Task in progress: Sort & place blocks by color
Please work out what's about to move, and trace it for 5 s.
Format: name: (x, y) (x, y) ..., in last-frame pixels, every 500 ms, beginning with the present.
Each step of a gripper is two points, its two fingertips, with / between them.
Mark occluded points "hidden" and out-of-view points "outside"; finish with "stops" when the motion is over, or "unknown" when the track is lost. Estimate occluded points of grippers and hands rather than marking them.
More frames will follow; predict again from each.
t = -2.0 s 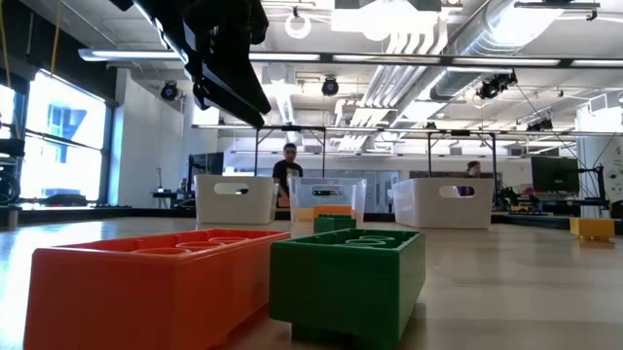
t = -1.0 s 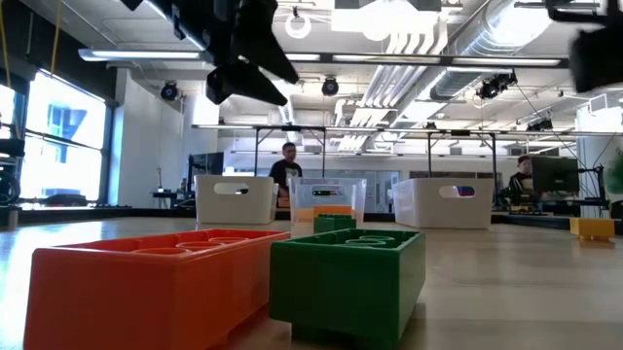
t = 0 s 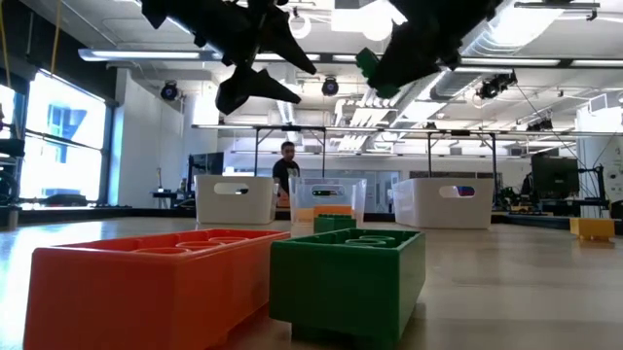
green block: (377, 73) (347, 52) (335, 70) (324, 87) (312, 103) (293, 118) (275, 132) (255, 146) hidden hidden hidden
robot's left gripper: (301, 101)/(315, 75) (300, 104)/(315, 81) (305, 99)/(319, 77) (305, 99)/(319, 78) (299, 106)/(314, 86) (305, 98)/(313, 87) (290, 113)/(295, 109) (253, 137)/(259, 136) (235, 148)/(244, 148) (235, 147)/(248, 148) (259, 143)/(271, 138)
robot's right gripper: (371, 86)/(377, 88) (340, 65)/(346, 68) (330, 102)/(336, 101) (314, 118)/(321, 117) (311, 111)/(318, 111) (309, 109)/(316, 108) (313, 117)/(330, 115) (327, 133)/(346, 135) (382, 160)/(399, 157) (451, 164)/(461, 152) (531, 188)/(532, 164)

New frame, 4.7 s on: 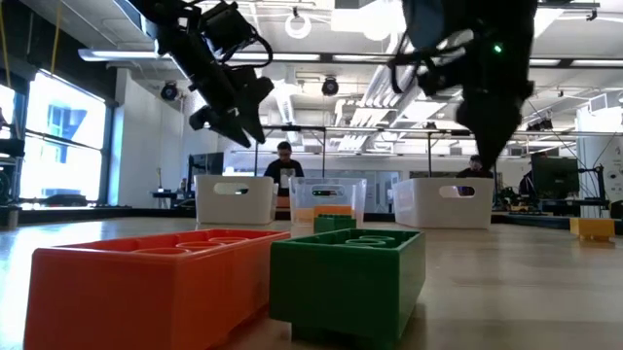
yellow block: (592, 229) (592, 229) (592, 229) (592, 229) (593, 229) (594, 229) (553, 220) (396, 151) (342, 112) (333, 149) (327, 192)
robot's left gripper: (248, 146)/(261, 143) (260, 142)/(272, 137) (263, 137)/(275, 134) (267, 123)/(278, 119) (266, 120)/(277, 115) (266, 119)/(277, 116) (269, 117)/(279, 113) (278, 105)/(286, 100) (280, 97)/(286, 90) (281, 85)/(281, 70) (279, 80)/(277, 63)
robot's right gripper: (484, 168)/(490, 151) (549, 187)/(550, 164) (567, 178)/(570, 168) (580, 190)/(575, 184) (591, 223)/(580, 210) (608, 243)/(595, 230) (561, 228)/(559, 224) (396, 158)/(400, 159) (332, 112)/(338, 114) (326, 149)/(334, 149) (318, 150)/(334, 150)

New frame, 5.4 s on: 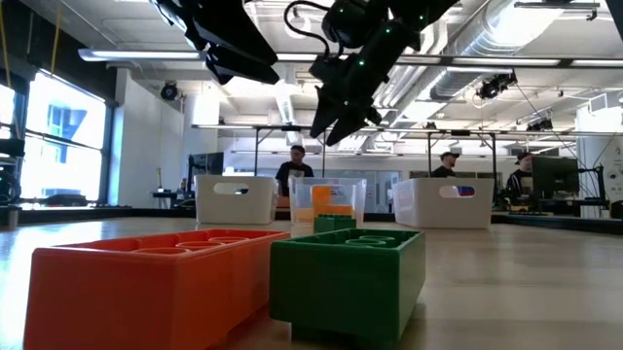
green block: (348, 287) (348, 287) (348, 287) (348, 287) (348, 287) (348, 287) (337, 262) (327, 237) (316, 212) (301, 161) (286, 109)
red block: (156, 290) (156, 290) (156, 290) (156, 290) (156, 290) (156, 290) (146, 290) (136, 290) (127, 290) stops
robot's left gripper: (278, 80)/(276, 63) (255, 109)/(257, 99) (246, 116)/(255, 104) (246, 117)/(256, 103) (246, 117)/(256, 103) (246, 117)/(256, 103) (246, 117)/(256, 103) (245, 117)/(255, 103) (244, 117)/(255, 101) (253, 104)/(263, 78) (256, 97)/(266, 69)
robot's right gripper: (311, 137)/(326, 144) (324, 114)/(326, 135) (343, 76)/(317, 97) outside/(310, 1) (391, 8)/(301, 38) (426, 198)/(314, 196) (446, 260)/(325, 245) (428, 306)/(356, 287) (373, 234)/(338, 223) (309, 117)/(300, 108) (304, 106)/(303, 94)

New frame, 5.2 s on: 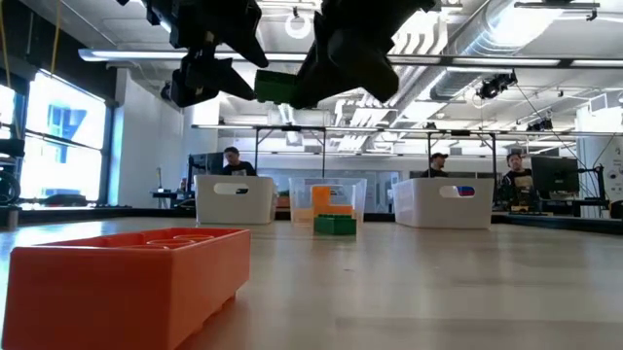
green block: (280, 88) (265, 78) (263, 81) (256, 108) (248, 135) (234, 157) hidden hidden hidden hidden hidden
robot's left gripper: (256, 97)/(266, 69) (257, 98)/(267, 70) (262, 92)/(265, 81) (255, 115)/(259, 110) (241, 135)/(246, 135) (227, 146)/(235, 146) (234, 148)/(246, 145) (240, 138)/(251, 135) (222, 102)/(234, 96) (220, 95)/(232, 86) (220, 94)/(232, 86)
robot's right gripper: (295, 102)/(296, 91) (278, 88)/(281, 79) (276, 92)/(279, 84) (278, 100)/(293, 85) (283, 106)/(298, 91) (281, 110)/(296, 97) (275, 115)/(289, 107) (259, 104)/(261, 102) outside/(190, 7) outside (220, 32)/(128, 27)

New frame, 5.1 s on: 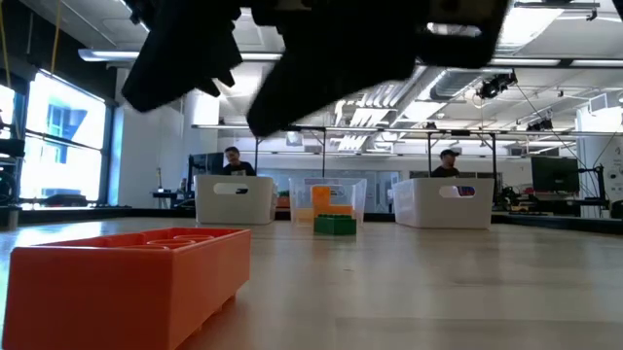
red block: (127, 290) (127, 290) (131, 285) (174, 254) (265, 193) (320, 151) (372, 120) (406, 139) (433, 161) (445, 179) (454, 193)
robot's left gripper: (220, 94)/(232, 86) (221, 94)/(234, 85) (221, 94)/(234, 85) (221, 94)/(233, 86) (222, 90)/(234, 85) (223, 88)/(234, 84) (227, 85)/(238, 81) stops
robot's right gripper: (248, 105)/(140, 87) (270, 273)/(133, 219) (252, 346)/(129, 289) (194, 275)/(167, 256) (279, 207)/(273, 195) (334, 150)/(333, 142) (378, 120)/(380, 113) (407, 142)/(411, 138) (441, 165)/(444, 160) (441, 167)/(446, 158) (415, 152)/(424, 144)

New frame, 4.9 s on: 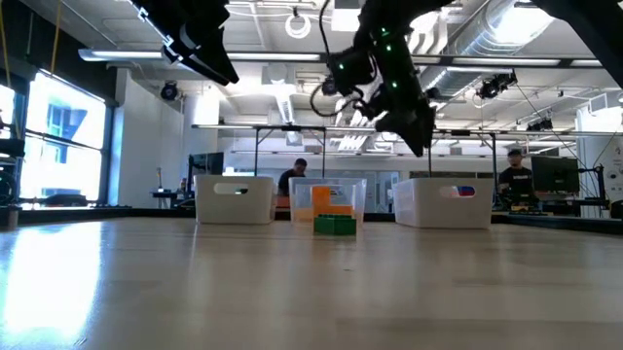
green block: (335, 225) (335, 225) (335, 225) (335, 225) (335, 225) (339, 222) (322, 213) (261, 160) (240, 143) hidden hidden
robot's left gripper: (229, 83)/(237, 81) (222, 67)/(230, 67) (204, 39)/(212, 35) (197, 35)/(205, 30) (197, 35)/(205, 30) (197, 35)/(205, 31) (197, 35)/(204, 31) (197, 35)/(205, 30) (197, 35)/(205, 30) (193, 48)/(200, 42) (185, 68)/(190, 58)
robot's right gripper: (424, 157)/(431, 149) (392, 141)/(405, 140) (334, 131)/(353, 137) (327, 160)/(348, 162) (322, 201)/(346, 200) (326, 235)/(350, 231) (327, 236)/(335, 234) (253, 171)/(261, 172) (224, 129)/(231, 131) (232, 160)/(243, 164) (222, 148)/(238, 155)

